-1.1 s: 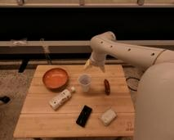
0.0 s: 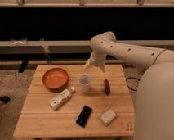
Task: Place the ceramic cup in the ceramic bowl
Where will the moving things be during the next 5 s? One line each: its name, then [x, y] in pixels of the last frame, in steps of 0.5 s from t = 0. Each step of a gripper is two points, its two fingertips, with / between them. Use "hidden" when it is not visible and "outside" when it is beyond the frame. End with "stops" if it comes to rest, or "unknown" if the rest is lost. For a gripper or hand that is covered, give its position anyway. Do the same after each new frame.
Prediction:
robot's right gripper: [84, 71]/[102, 72] [84, 71]/[102, 72] [84, 71]/[102, 72] [84, 71]/[102, 72] [82, 76]/[100, 76] [82, 81]/[100, 82] [81, 79]/[99, 79] [82, 81]/[99, 81] [83, 83]/[100, 83] [85, 86]/[97, 86] [89, 86]/[91, 86]

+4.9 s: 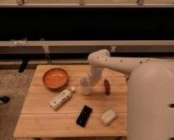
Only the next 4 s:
translucent white cup: [86, 86] [83, 82] [71, 73] [55, 69] [54, 71] [54, 72] [54, 73] [55, 74] [56, 74]
robot's right gripper: [88, 86]/[93, 87] [88, 82]/[89, 82] [77, 75]/[78, 75] [60, 71]/[61, 71] [51, 71]/[58, 71] [49, 74]/[66, 72] [50, 74]/[67, 73] [52, 71]/[69, 70] [55, 66]/[72, 64]

